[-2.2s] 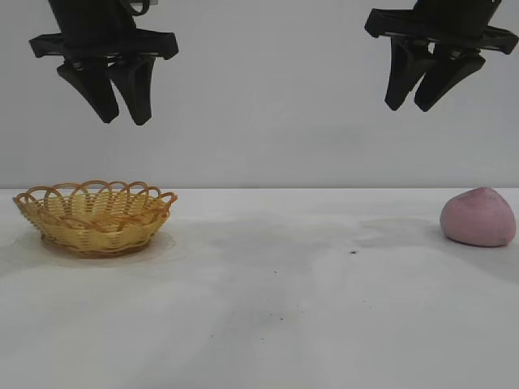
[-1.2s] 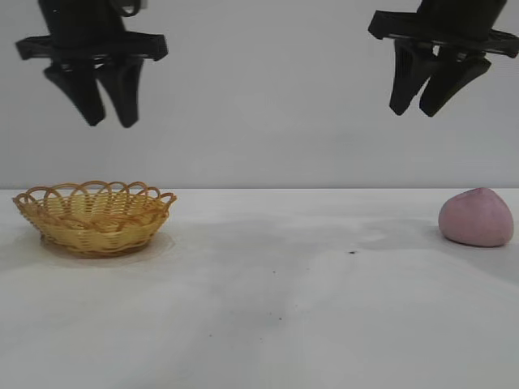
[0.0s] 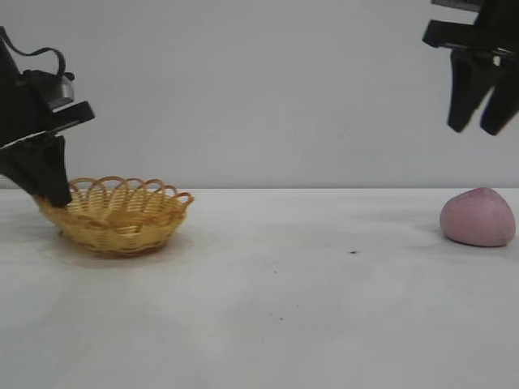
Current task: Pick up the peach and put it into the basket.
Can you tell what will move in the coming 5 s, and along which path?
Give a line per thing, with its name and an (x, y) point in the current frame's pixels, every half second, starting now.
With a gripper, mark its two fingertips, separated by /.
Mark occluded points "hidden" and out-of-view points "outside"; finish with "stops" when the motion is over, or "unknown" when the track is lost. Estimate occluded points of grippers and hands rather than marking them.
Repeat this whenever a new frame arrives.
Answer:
yellow wicker basket: (116, 215) (211, 204) (268, 217) (277, 219) stops
left gripper: (55, 205)/(64, 205) (134, 217)/(143, 202) (183, 232)/(203, 207) (109, 217)/(144, 201) (50, 204)/(95, 196) outside outside outside outside outside outside
right gripper: (457, 130)/(491, 134) (494, 151)/(517, 153) (485, 149)/(517, 151) (481, 171)/(515, 173) (476, 186)/(510, 188) (468, 183)/(504, 187) (466, 183)/(502, 188) (465, 184)/(501, 188) (465, 183)/(501, 188) (465, 183)/(500, 187) (469, 196)/(495, 195)

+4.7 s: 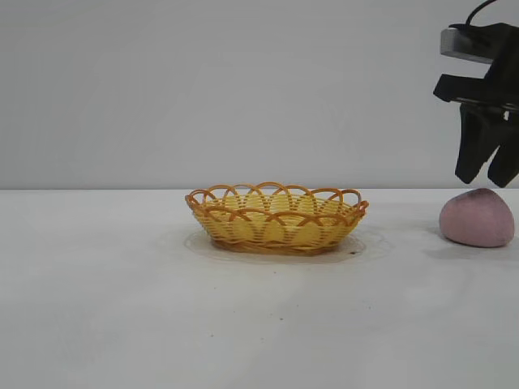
pink peach: (478, 218) (478, 218) (323, 130) (291, 198) (282, 210) stops
right gripper: (465, 182)/(500, 186) (472, 207)/(492, 202) (325, 113)/(339, 109) (289, 185)/(305, 180) (282, 145)/(322, 149) (328, 84)/(368, 91) outside outside outside outside outside

